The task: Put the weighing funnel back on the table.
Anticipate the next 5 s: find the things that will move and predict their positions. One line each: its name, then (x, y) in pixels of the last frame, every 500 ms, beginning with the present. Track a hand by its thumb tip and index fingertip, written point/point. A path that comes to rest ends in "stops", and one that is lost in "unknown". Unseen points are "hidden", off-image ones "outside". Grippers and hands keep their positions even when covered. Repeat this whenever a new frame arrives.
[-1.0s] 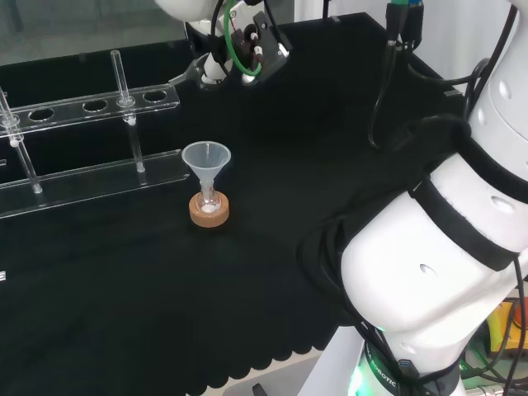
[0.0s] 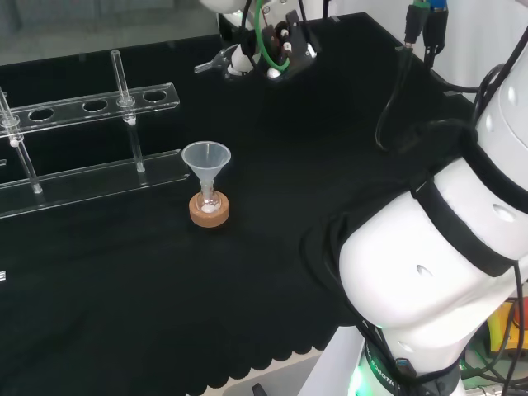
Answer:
clear glass weighing funnel: (219, 60) (242, 64) (261, 70) (269, 84) (276, 97) (282, 110) (282, 122) (285, 131) (287, 134) stops
five-fingered robot hand: (232, 76)/(229, 46) (251, 80)/(252, 51) (267, 85)/(273, 57) (272, 97)/(279, 71) (278, 109)/(285, 85) (282, 121)/(290, 99) (282, 132)/(290, 111) (285, 139)/(293, 120) (282, 141)/(295, 119) (277, 142)/(296, 117) (273, 143)/(298, 114)

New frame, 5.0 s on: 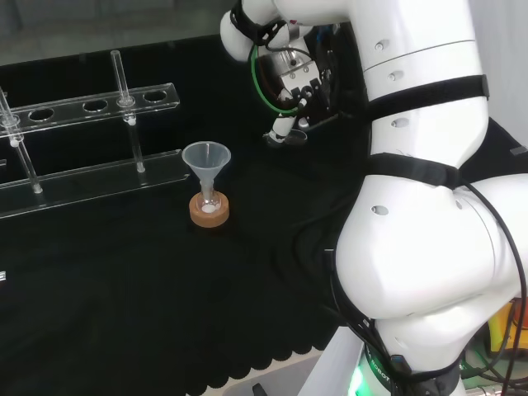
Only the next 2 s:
five-fingered robot hand: (273, 143)/(298, 114) (278, 115)/(302, 84) (280, 80)/(308, 48) (277, 57)/(309, 26) (274, 51)/(307, 20)

